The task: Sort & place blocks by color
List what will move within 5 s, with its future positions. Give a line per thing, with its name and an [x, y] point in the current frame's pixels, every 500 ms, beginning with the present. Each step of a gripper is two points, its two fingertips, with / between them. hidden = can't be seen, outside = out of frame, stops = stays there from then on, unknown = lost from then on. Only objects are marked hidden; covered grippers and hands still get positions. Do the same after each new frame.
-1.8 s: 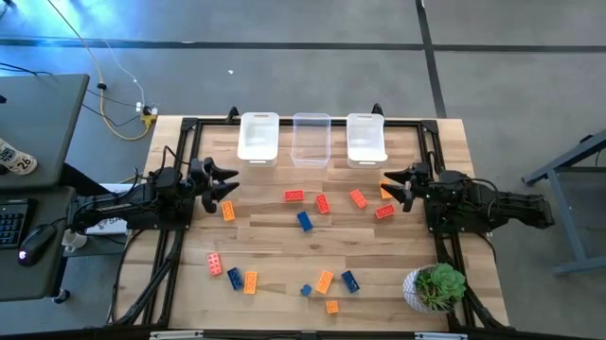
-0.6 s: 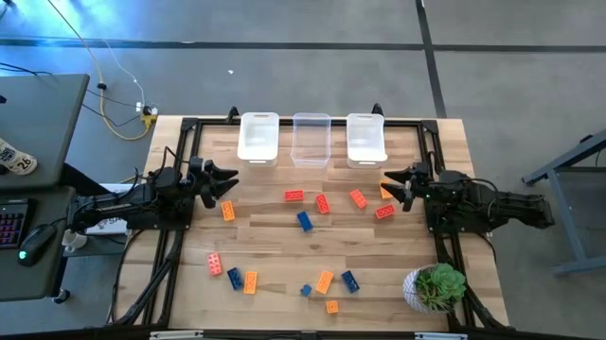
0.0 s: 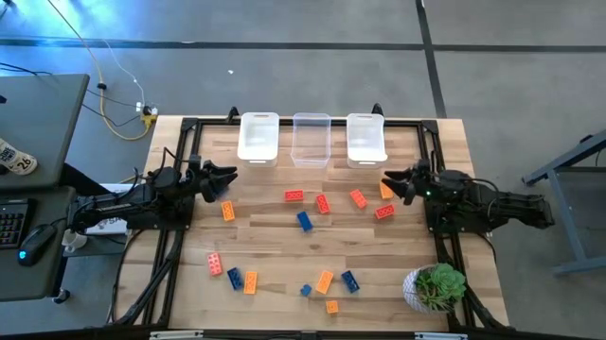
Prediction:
red brick: [358, 198] [358, 198] [358, 198] hidden hidden hidden hidden hidden hidden [357, 139] [363, 129]
robot's right gripper: [381, 178]/[384, 172] [390, 163]/[390, 159] [377, 174]/[386, 169] [360, 190]/[371, 184] [356, 200]/[369, 194] [353, 204]/[365, 197] [354, 207]/[365, 201] [355, 208]/[361, 206] [349, 193]/[355, 191] [352, 153]/[358, 152] [362, 134]/[367, 132]

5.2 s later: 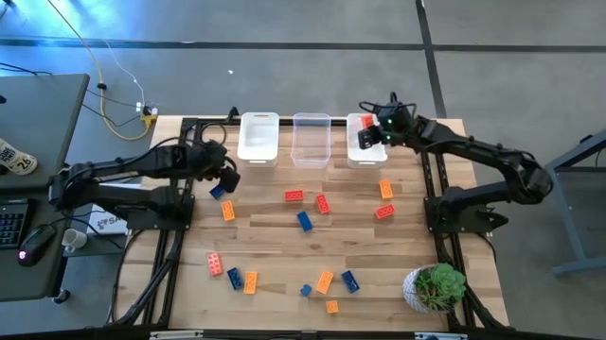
red brick: [367, 124] [364, 131] [361, 139] [359, 145] [358, 151] stops
robot's left gripper: [225, 166]/[235, 173] [218, 174]/[229, 179] [217, 179]/[228, 185] [215, 184]/[225, 191] [212, 188]/[222, 195] [214, 191]/[219, 195] [223, 187]/[227, 190] [245, 151]/[249, 155] [250, 138]/[254, 142] [252, 142]/[257, 148] [253, 144]/[259, 150]
robot's right gripper: [365, 131]/[370, 129] [361, 143]/[367, 141] [360, 146]/[367, 143] [353, 135]/[364, 130] [350, 120]/[361, 114] [350, 120]/[361, 114] [342, 129]/[352, 123] [325, 148]/[334, 141] [323, 172]/[333, 166] [330, 196]/[342, 191] [341, 214]/[354, 210]

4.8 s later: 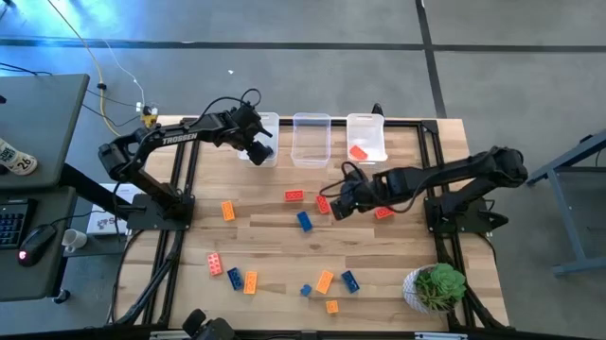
robot's left gripper: [252, 143]/[259, 149] [257, 146]/[263, 153] [258, 145]/[263, 153] [261, 152]/[265, 160] [261, 153]/[266, 162] [260, 154]/[265, 162] [258, 158]/[263, 166] [257, 158]/[263, 166] [250, 167]/[256, 174] [244, 176]/[252, 182] [237, 187]/[246, 192]
robot's right gripper: [338, 207]/[350, 202] [353, 220]/[366, 215] [368, 228]/[374, 215] [382, 227]/[379, 212] [385, 222]/[383, 208] [381, 216]/[380, 202] [385, 220]/[382, 207] [386, 220]/[385, 212] [375, 215]/[375, 209] [353, 181]/[356, 175] [354, 143]/[358, 138]

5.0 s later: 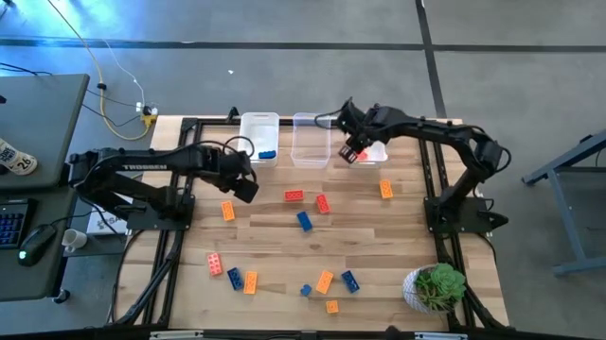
robot's left gripper: [237, 187]/[246, 192] [230, 195]/[241, 198] [224, 202]/[235, 202] [223, 207]/[234, 206] [220, 215]/[231, 213] [222, 212]/[233, 211] [223, 216]/[234, 214] [229, 214]/[235, 214] [247, 212]/[252, 215] [269, 207]/[272, 210] [282, 207]/[283, 209]
robot's right gripper: [354, 143]/[358, 138] [360, 139]/[364, 134] [360, 140]/[365, 133] [359, 142]/[365, 131] [358, 144]/[364, 133] [358, 144]/[365, 133] [358, 144]/[365, 134] [358, 145]/[364, 135] [350, 155]/[358, 147] [335, 163]/[342, 155] [323, 179]/[324, 168]

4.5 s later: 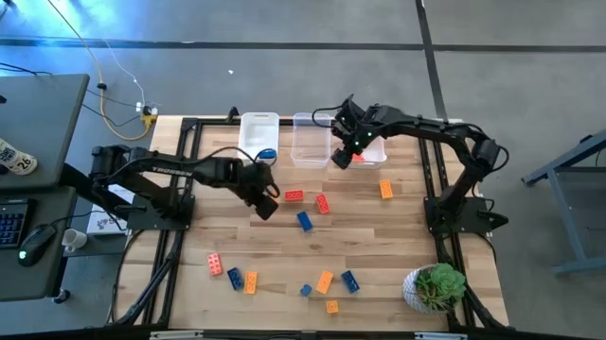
orange brick: hidden hidden hidden [291, 191] [292, 186] [293, 185] [294, 181] [297, 173] [307, 141] [311, 137] hidden
robot's left gripper: [269, 207]/[272, 210] [282, 207]/[283, 209] [286, 204]/[285, 205] [289, 198]/[288, 199] [292, 191]/[290, 191] [292, 191]/[290, 191] [297, 183]/[295, 184] [295, 165]/[294, 167] [295, 157]/[296, 161] [279, 163]/[284, 167] [265, 168]/[271, 175]
robot's right gripper: [335, 163]/[342, 155] [323, 179]/[324, 168] [305, 194]/[302, 180] [300, 196]/[295, 181] [296, 192]/[291, 178] [295, 189]/[292, 182] [296, 187]/[294, 181] [302, 178]/[302, 172] [311, 140]/[313, 136] stops

